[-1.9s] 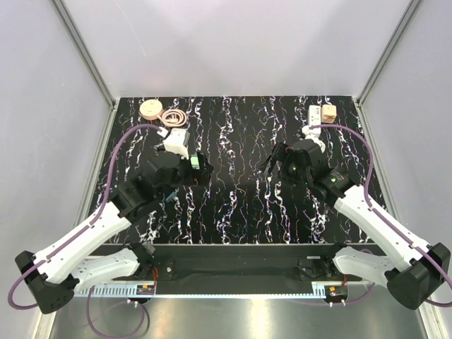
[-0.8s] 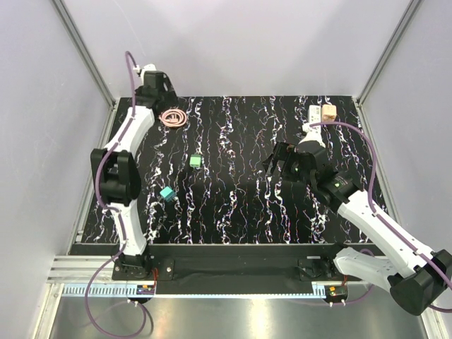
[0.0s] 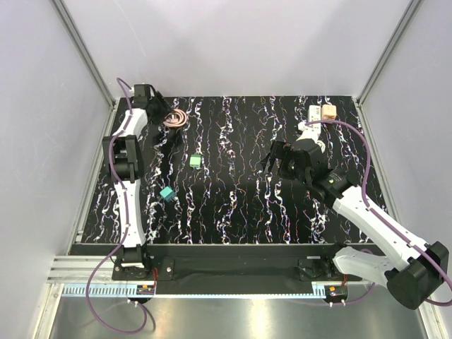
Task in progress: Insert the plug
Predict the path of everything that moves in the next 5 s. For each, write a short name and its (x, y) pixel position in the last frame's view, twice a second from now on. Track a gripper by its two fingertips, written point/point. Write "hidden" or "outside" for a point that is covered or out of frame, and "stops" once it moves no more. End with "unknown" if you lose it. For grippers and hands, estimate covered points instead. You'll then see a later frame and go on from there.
coiled pink cord: (174, 118) (177, 118) (186, 132) (187, 146) hidden hidden hidden (186, 149) stops
light green plug: (196, 162) (196, 162) (196, 162) (197, 163) (197, 164) (197, 164) (197, 165) hidden (233, 196) (237, 201) (237, 202)
robot's left gripper: (164, 119)/(173, 111) (169, 121)/(176, 115) (180, 137)/(187, 132) (180, 152)/(191, 146) (185, 157)/(203, 155) (190, 168)/(207, 165) (193, 165)/(201, 164) (210, 180)/(220, 182) (226, 197)/(233, 204) (231, 200)/(237, 208) (231, 200)/(237, 208)
robot's right gripper: (263, 162)/(285, 166) (264, 161)/(286, 165) (264, 162)/(285, 168) (264, 171)/(284, 175) (262, 175)/(281, 178) (262, 175)/(281, 178) (262, 175)/(281, 179) (252, 185)/(269, 188) (238, 187)/(249, 190) (234, 194)/(242, 198) (237, 200)/(240, 201)

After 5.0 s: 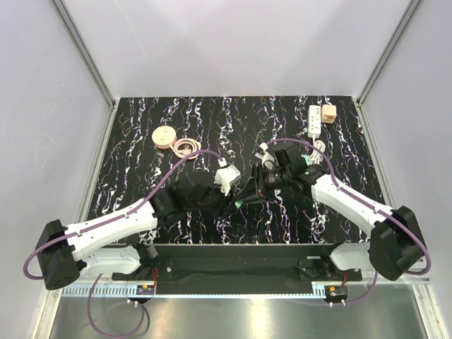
light green plug: (237, 202) (237, 195) (233, 174) (236, 166) (236, 165) (231, 162) (205, 144) (172, 122) (158, 124) (152, 124) (147, 125)
robot's left gripper: (231, 201)/(237, 208) (228, 191)/(242, 204) (226, 174)/(234, 175) (232, 166)/(236, 167) (234, 164)/(235, 165) (235, 164)/(236, 164) (201, 139)/(205, 138) (165, 131)/(170, 127) (151, 128)/(154, 123) (141, 124)/(147, 123) (144, 122)/(150, 123)
robot's right gripper: (238, 200)/(240, 202) (239, 193)/(242, 194) (240, 175)/(242, 175) (244, 167)/(244, 167) (243, 167)/(243, 168) (243, 168)/(243, 168) (251, 175)/(257, 178) (253, 180)/(261, 183) stops

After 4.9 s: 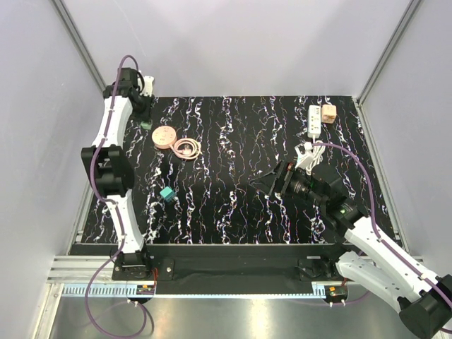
light green plug: (146, 124) (151, 130) (152, 131) (153, 131) (153, 130) stops
robot's left gripper: (143, 121)/(149, 122) (149, 128)/(154, 129) (150, 128)/(155, 129) (150, 129)/(155, 130) (151, 127)/(156, 128) (153, 127)/(158, 128) (152, 127)/(157, 128) (153, 126)/(158, 127) (155, 127)/(160, 128) (148, 132)/(165, 134) (151, 141)/(173, 139)

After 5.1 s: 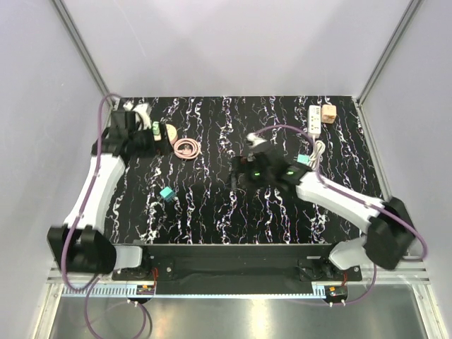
teal plug: (168, 194) (168, 194) (168, 194) hidden hidden (225, 185) (240, 189) (245, 190) (243, 194) stops
robot's left gripper: (150, 152)/(172, 149) (139, 177)/(154, 161) (142, 177)/(150, 158) (140, 178)/(148, 159) (162, 172)/(170, 158) (213, 175)/(222, 173) (236, 189)/(244, 189) (244, 192)/(247, 192) stops
robot's right gripper: (226, 185)/(247, 184) (182, 206)/(198, 196) (169, 206)/(183, 194) (167, 199)/(173, 193) (195, 200)/(202, 193) (224, 192)/(232, 184) (238, 197)/(246, 189) stops

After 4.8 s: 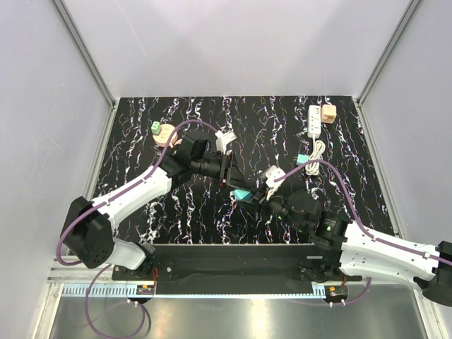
teal plug: (243, 194) (242, 195) (242, 195) (231, 181) (196, 138) (170, 126) (170, 130) stops
robot's left gripper: (246, 189)/(251, 188) (245, 190)/(249, 189) (244, 190)/(247, 189) (236, 183)/(239, 182) (192, 130)/(197, 130) (166, 116)/(172, 117) (167, 122)/(173, 123) (166, 124)/(172, 125) stops
robot's right gripper: (239, 200)/(247, 191) (239, 201)/(247, 192) (239, 201)/(247, 193) (236, 202)/(253, 186) (242, 196)/(262, 182) stops

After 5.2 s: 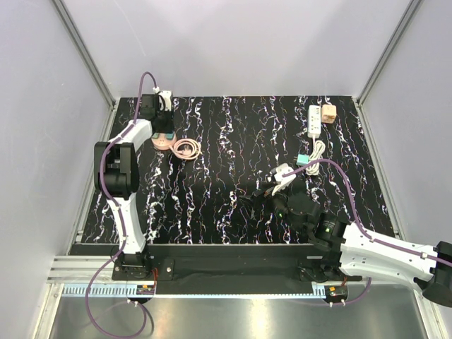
robot's left gripper: (167, 129)/(172, 129) (163, 134)/(172, 135) (159, 138)/(173, 140) (161, 131)/(172, 132) (165, 135)/(169, 135) (165, 135)/(170, 136) (164, 135)/(169, 135) (164, 135)/(169, 136) (164, 135)/(169, 135) (164, 137)/(169, 137) (158, 153)/(173, 154)

